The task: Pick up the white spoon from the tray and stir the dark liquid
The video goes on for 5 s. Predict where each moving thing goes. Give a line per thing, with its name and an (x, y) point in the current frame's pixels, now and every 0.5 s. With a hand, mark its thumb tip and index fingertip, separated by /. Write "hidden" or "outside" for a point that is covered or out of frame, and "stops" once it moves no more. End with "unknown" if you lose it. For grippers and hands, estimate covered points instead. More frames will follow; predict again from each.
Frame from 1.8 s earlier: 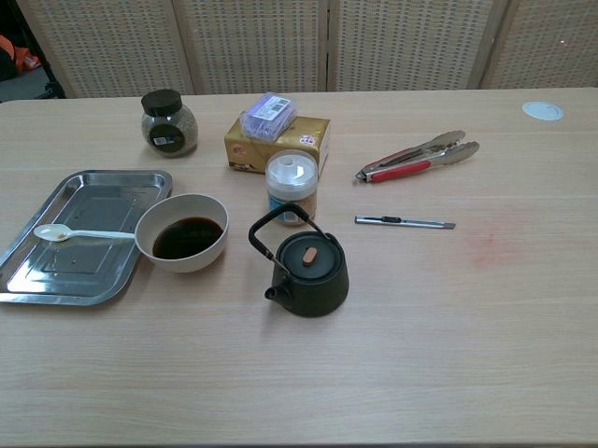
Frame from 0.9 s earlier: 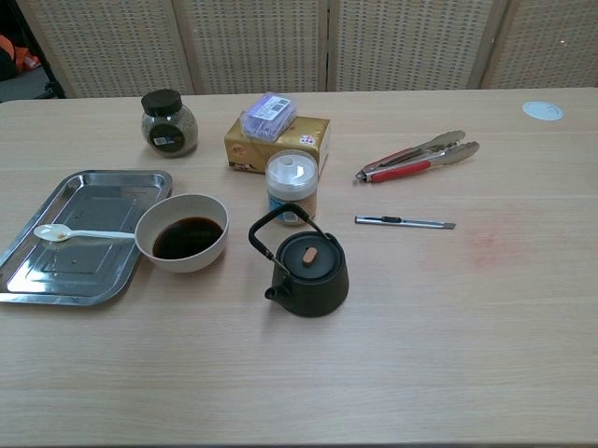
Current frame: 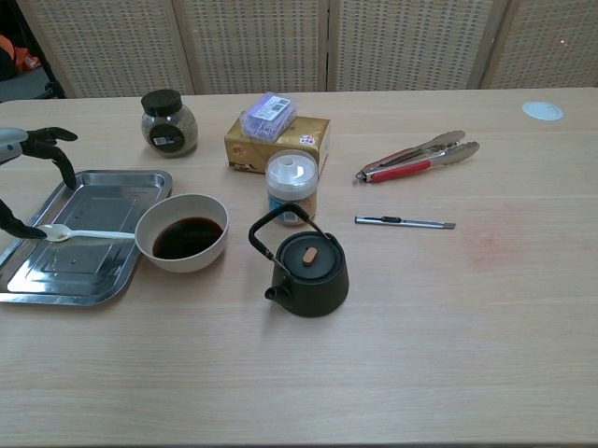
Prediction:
white plastic spoon: (82, 233) (82, 233) (82, 233) (82, 233) (82, 233) (82, 233) (82, 233) (82, 233) (82, 231) (82, 221) (95, 192)
five-fingered robot hand: (44, 234)/(72, 187) (61, 236)/(84, 189) (64, 236)/(88, 189) (88, 245)/(113, 202) (106, 233)/(121, 211) (113, 235)/(123, 216) (118, 238)/(126, 221) (123, 240)/(129, 225) (126, 238)/(131, 225) (120, 227)/(125, 215) (122, 190)/(125, 178)

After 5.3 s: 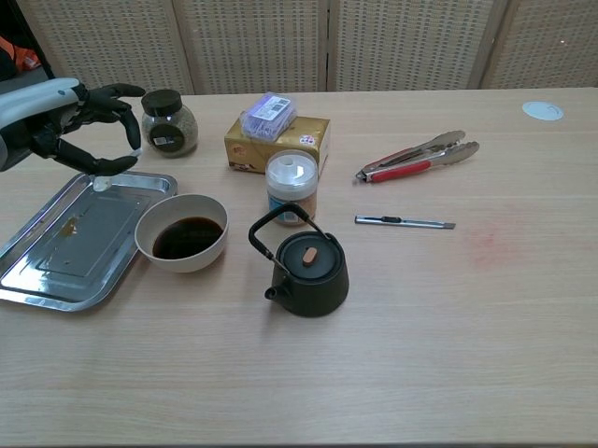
white plastic spoon: (115, 171) (164, 170) (196, 185) (207, 195) (208, 202) (220, 205) (216, 213) (203, 207) (214, 205) (212, 212) (195, 209)
five-fingered robot hand: (135, 160)/(136, 147) (165, 145)/(166, 131) (196, 158)/(195, 145) (211, 171)/(209, 158) (217, 180)/(216, 168) (228, 186)/(226, 174) (225, 196)/(222, 183) (208, 184)/(206, 172) (221, 183)/(219, 171) (216, 194)/(213, 181) (199, 188)/(196, 175)

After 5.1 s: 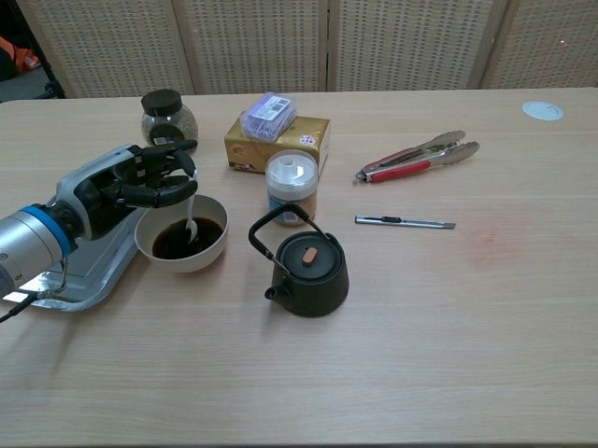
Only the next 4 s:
white plastic spoon: (192, 207) (220, 205) (207, 215) (192, 208) (221, 207) (201, 219) (199, 210) (214, 217) (222, 230)
five-fingered robot hand: (195, 186)/(192, 174) (228, 185)/(226, 173) (213, 194)/(210, 182) (196, 181)/(193, 170) (229, 183)/(226, 171) (203, 195)/(200, 184) (204, 186)/(201, 175) (222, 197)/(220, 181) (210, 197)/(216, 138)

